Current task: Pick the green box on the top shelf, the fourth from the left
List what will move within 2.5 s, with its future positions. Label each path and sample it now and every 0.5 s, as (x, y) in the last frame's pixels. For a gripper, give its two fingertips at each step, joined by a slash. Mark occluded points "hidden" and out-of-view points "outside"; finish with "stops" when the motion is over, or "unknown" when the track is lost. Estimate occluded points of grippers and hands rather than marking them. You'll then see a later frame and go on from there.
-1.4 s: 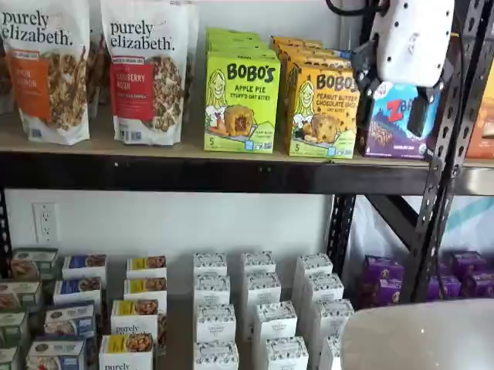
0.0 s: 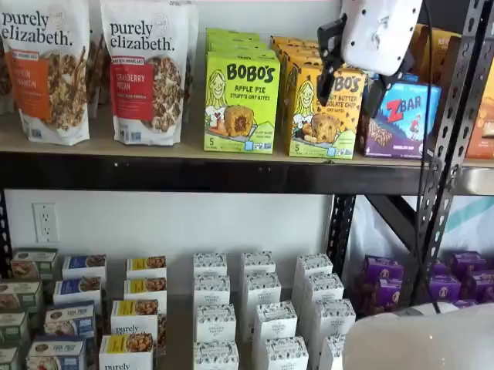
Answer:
white gripper with black fingers: (322, 106)/(371, 118) (306, 92)/(354, 104) (290, 78)/(337, 89) (281, 72)/(327, 83) (274, 69)/(320, 80) (267, 66)/(313, 76)

